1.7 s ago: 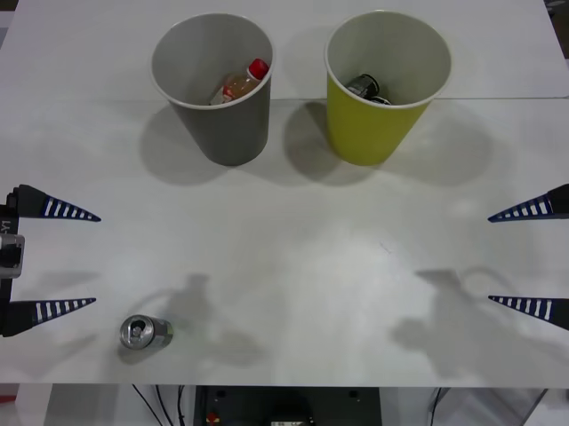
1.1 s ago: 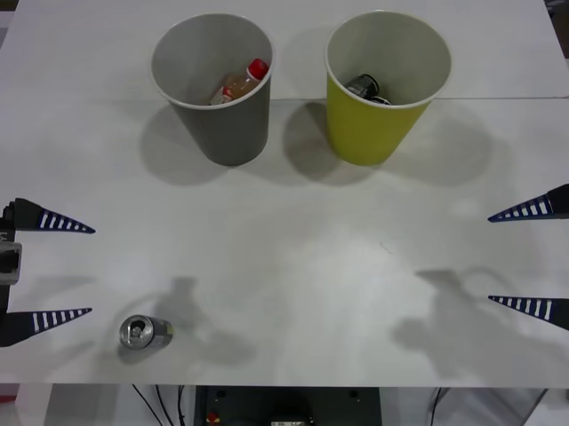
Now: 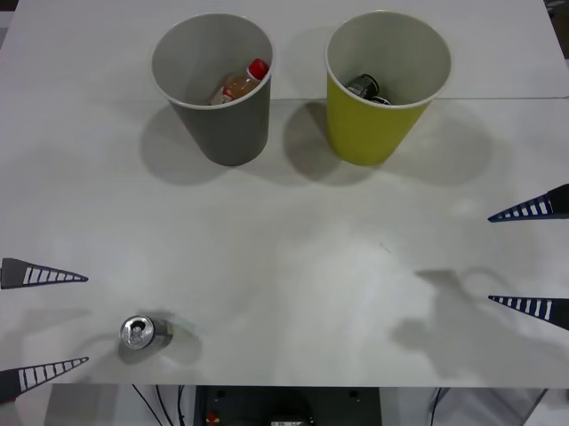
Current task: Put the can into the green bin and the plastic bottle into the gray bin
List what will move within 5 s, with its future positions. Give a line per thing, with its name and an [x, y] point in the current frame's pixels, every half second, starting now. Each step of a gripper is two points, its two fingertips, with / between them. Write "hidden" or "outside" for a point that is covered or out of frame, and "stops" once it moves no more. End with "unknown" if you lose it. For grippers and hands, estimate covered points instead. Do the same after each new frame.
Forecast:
dark metal drink can: [146, 333] [146, 333] [146, 333] [146, 333] [146, 333] [146, 332] [146, 332] [145, 324] [142, 310] [135, 288] [118, 248]
robot's left gripper: [84, 358]/[84, 285] [90, 373]/[85, 302] [114, 375]/[103, 310] [143, 369]/[126, 309] [163, 363]/[142, 306] [174, 356]/[152, 301] [172, 345]/[157, 308] [168, 324]/[167, 320] [165, 312]/[163, 308] [152, 286]/[151, 282] [136, 249]/[134, 245]

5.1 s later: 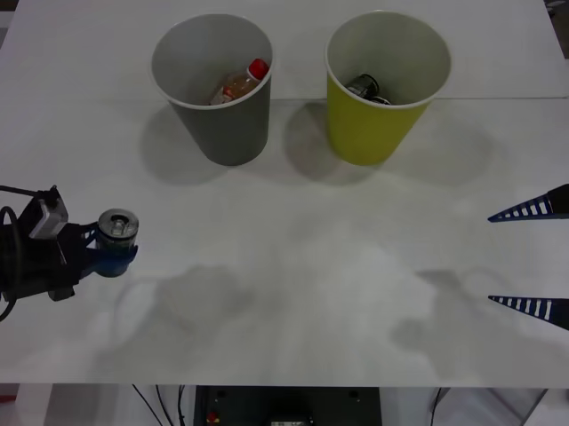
dark metal drink can: [116, 242] [125, 214] [172, 195] [240, 154] [291, 112] [333, 69] [374, 27] [392, 28] [392, 46] [368, 83] [359, 97]
robot's left gripper: [134, 243]/[133, 239] [143, 218]/[141, 214] [190, 198]/[188, 194] [251, 164]/[248, 160] [319, 84]/[316, 80] [383, 28]/[379, 24] [388, 20]/[384, 17] [404, 20]/[400, 17] [418, 29]/[397, 13] [407, 35]/outside [333, 49]/[295, 4]

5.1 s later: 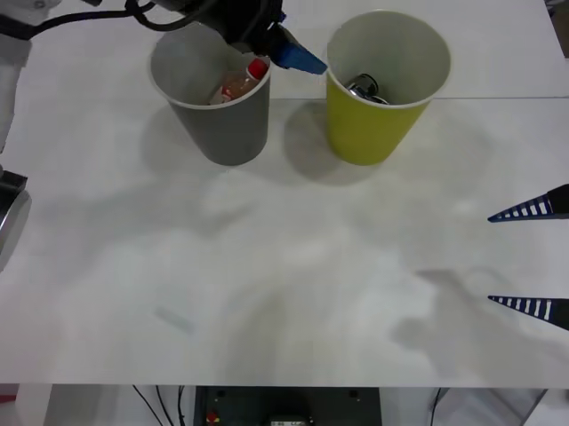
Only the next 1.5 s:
robot's left gripper: [315, 63]/[278, 15] [244, 112]/[212, 57] [188, 161]/[166, 99] [144, 211]/[131, 144]

